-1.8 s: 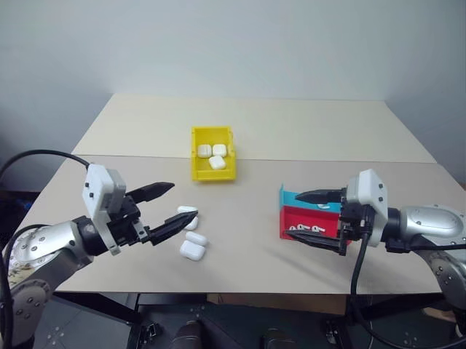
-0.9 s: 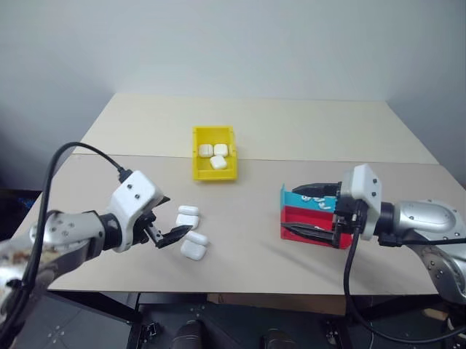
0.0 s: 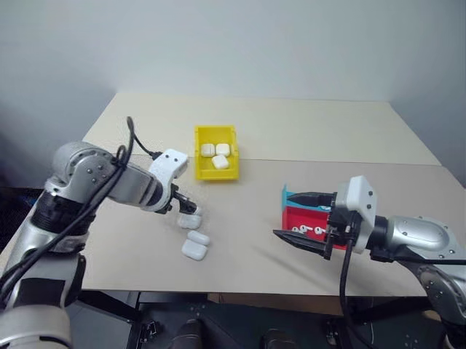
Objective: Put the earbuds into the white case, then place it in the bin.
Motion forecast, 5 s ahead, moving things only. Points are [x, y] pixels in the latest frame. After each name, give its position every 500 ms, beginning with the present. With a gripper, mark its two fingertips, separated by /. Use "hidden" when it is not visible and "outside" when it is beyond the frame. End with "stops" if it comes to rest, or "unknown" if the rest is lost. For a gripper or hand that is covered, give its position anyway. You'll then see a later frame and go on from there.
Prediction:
white earbud case: [188, 217] [188, 217] [188, 217] [188, 217] [189, 201] [190, 174] [193, 164] [177, 200] [165, 230] [165, 231] [172, 226]
left gripper: [172, 195]/[197, 211] [175, 207]/[201, 217] [177, 215]/[205, 219] [177, 217]/[206, 220] [180, 201]/[207, 204] [183, 175]/[208, 177] [189, 160]/[211, 169] [178, 192]/[185, 210] [170, 218]/[165, 245] [171, 219]/[162, 248] [177, 214]/[169, 243]

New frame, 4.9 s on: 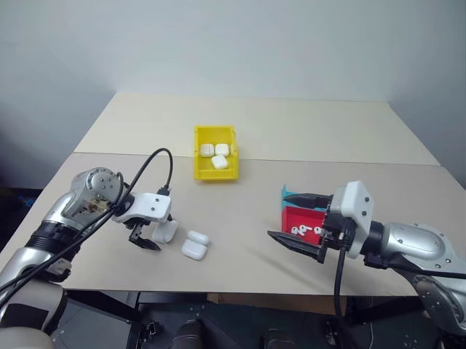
white earbud case: [165, 232] [200, 201] [245, 175] [277, 178] [266, 192] [265, 190] [263, 190] [265, 184] [268, 178] [275, 175] [275, 177]
white earbud: [318, 230] [318, 230] [318, 230] [318, 230] [318, 230] [318, 230] [319, 223] [320, 187] [315, 156] [289, 153] [282, 161]
left gripper: [171, 220]/[161, 249] [201, 190]/[203, 218] [241, 168]/[255, 195] [272, 173]/[290, 202] [263, 186]/[278, 216] [261, 184]/[278, 213] [259, 184]/[277, 213] [261, 179]/[278, 208] [264, 173]/[280, 202] [270, 171]/[285, 199] [272, 173]/[286, 201]
right gripper: [283, 198]/[267, 232] [289, 193]/[274, 226] [303, 189]/[289, 221] [320, 196]/[311, 225] [319, 212]/[315, 234] [318, 219]/[315, 233] [319, 215]/[317, 227] [321, 181]/[317, 190] [315, 152]/[309, 159] [289, 149]/[282, 156] [282, 156]/[275, 165]

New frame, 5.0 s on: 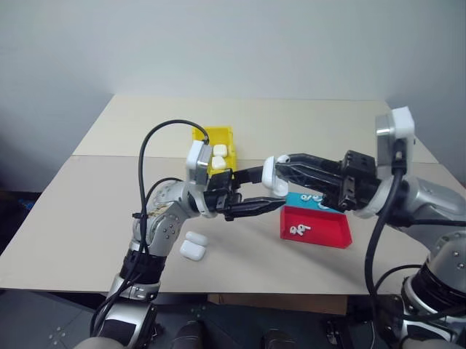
white earbud case: [275, 177] [268, 173] [260, 171] [252, 174] [250, 178] [247, 179] [244, 179] [241, 178] [240, 175] [237, 174] [236, 177]
white earbud: [282, 161] [275, 163] [265, 166] [258, 168] [254, 172] [250, 173] [247, 173] [245, 172] [243, 169] [241, 168] [239, 171]
left gripper: [272, 173]/[286, 201] [264, 169]/[280, 196] [256, 167]/[272, 193] [249, 170]/[265, 195] [245, 174]/[263, 198] [242, 175]/[261, 199] [239, 175]/[258, 200] [237, 174]/[256, 198] [234, 172]/[254, 196] [232, 172]/[252, 194] [231, 174]/[250, 196]
right gripper: [282, 156]/[275, 165] [308, 150]/[296, 168] [314, 155]/[307, 178] [300, 179]/[306, 195] [301, 192]/[308, 202] [301, 195]/[307, 205] [301, 198]/[307, 207] [300, 189]/[305, 195] [308, 176]/[311, 182] [322, 186]/[323, 197] [319, 196]/[321, 205]

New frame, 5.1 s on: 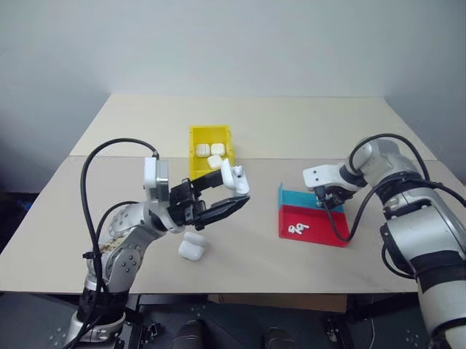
white earbud case: [235, 177] [234, 178] [236, 175] [238, 169] [247, 161] [256, 161] [256, 162] [262, 175] [264, 182] [219, 136] [207, 157]
white earbud: [238, 172] [237, 172] [239, 169] [242, 164] [252, 156] [261, 156] [261, 157] [265, 170] hidden hidden hidden
white earbud: [323, 206] [323, 206] hidden hidden [285, 142] [265, 159] [262, 167] [267, 181] hidden hidden hidden
left gripper: [230, 174]/[250, 197] [229, 176]/[250, 198] [231, 172]/[251, 195] [233, 167]/[253, 190] [243, 160]/[261, 182] [252, 160]/[269, 183] [252, 161]/[266, 184] [258, 171]/[271, 194] [259, 173]/[273, 195] [209, 133]/[231, 142] [201, 140]/[228, 141]
right gripper: [319, 198]/[321, 207] [318, 201]/[320, 207] [313, 184]/[313, 189] [306, 159]/[303, 164] [287, 135]/[281, 141] [267, 153]/[260, 161] [266, 166]/[257, 180] [263, 152]/[259, 158] [255, 164]/[252, 168] [281, 160]/[278, 163] [282, 163]/[279, 166]

